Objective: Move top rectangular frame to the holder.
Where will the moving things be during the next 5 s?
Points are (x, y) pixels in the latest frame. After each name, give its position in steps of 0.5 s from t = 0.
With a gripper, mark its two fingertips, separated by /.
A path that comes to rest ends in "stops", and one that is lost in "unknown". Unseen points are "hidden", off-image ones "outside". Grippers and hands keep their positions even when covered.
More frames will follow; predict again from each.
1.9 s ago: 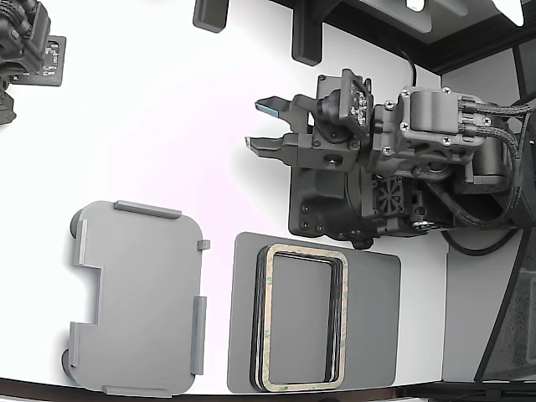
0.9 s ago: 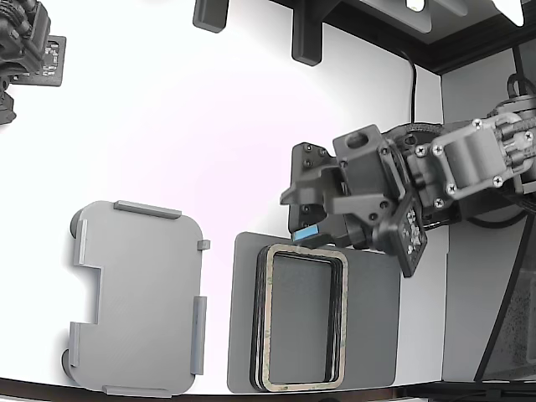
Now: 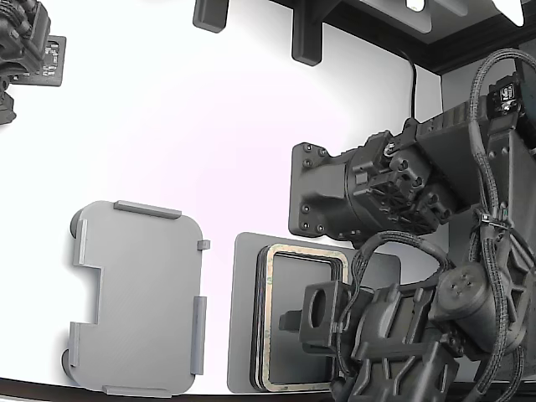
rectangular frame with tan tape: (306, 318) (306, 318) (306, 318) (306, 318) (306, 318) (306, 318) (306, 318) (306, 318) (300, 336) (290, 365) (280, 394)
black two-finger gripper: (295, 343)/(280, 321) (284, 359)/(262, 346) (278, 367)/(253, 361) (279, 364)/(254, 358) (277, 361)/(256, 355) (274, 360)/(257, 355) (269, 359)/(258, 355) (267, 358)/(260, 355) (263, 351)/(258, 352) (259, 341)/(255, 346) (254, 330)/(251, 340)

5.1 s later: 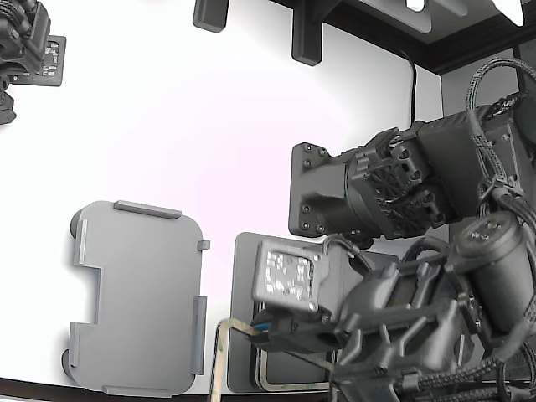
rectangular frame with tan tape: (278, 400) (187, 354) (151, 320) (146, 306) (141, 300) stops
black two-finger gripper: (253, 328)/(250, 338) (206, 295)/(204, 303) (194, 273)/(192, 279) (193, 263)/(191, 269) (188, 257)/(185, 263) (188, 253)/(186, 259) (188, 254)/(185, 260) (187, 255)/(185, 261) (187, 255)/(185, 261) (196, 250)/(184, 265) (195, 160)/(175, 180)

